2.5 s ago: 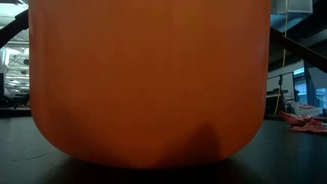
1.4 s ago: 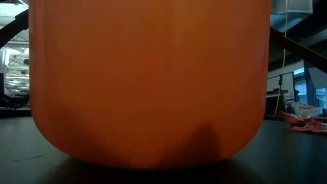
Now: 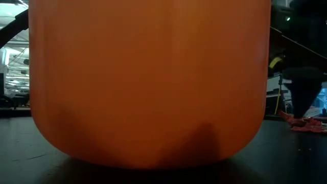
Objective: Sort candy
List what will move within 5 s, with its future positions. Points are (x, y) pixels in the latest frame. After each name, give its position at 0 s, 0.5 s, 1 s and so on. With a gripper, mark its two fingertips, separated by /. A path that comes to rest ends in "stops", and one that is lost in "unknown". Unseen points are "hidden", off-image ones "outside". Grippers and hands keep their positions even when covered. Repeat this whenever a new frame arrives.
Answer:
right gripper: (298, 119)/(301, 115) (294, 127)/(298, 124) outside outside outside outside outside outside outside outside (324, 122)/(311, 117)

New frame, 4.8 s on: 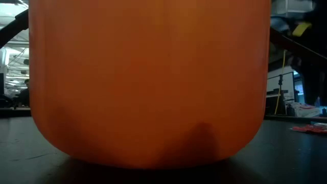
right gripper: (325, 108)/(310, 106) (321, 128)/(312, 123) (311, 122)/(306, 119) outside outside outside outside outside outside outside outside

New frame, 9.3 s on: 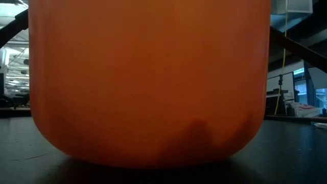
right gripper: outside outside outside outside outside outside outside outside outside (324, 121)/(319, 119) (312, 107)/(307, 105)

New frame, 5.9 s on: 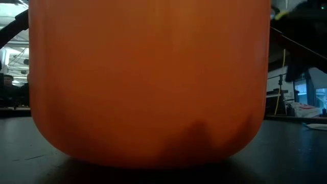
white and blue candy packet: (317, 127) (318, 127) (319, 126) (319, 126) (296, 96) hidden hidden hidden hidden hidden hidden
right gripper: (291, 81)/(287, 81) outside outside outside (302, 86)/(296, 84) outside outside outside outside outside outside

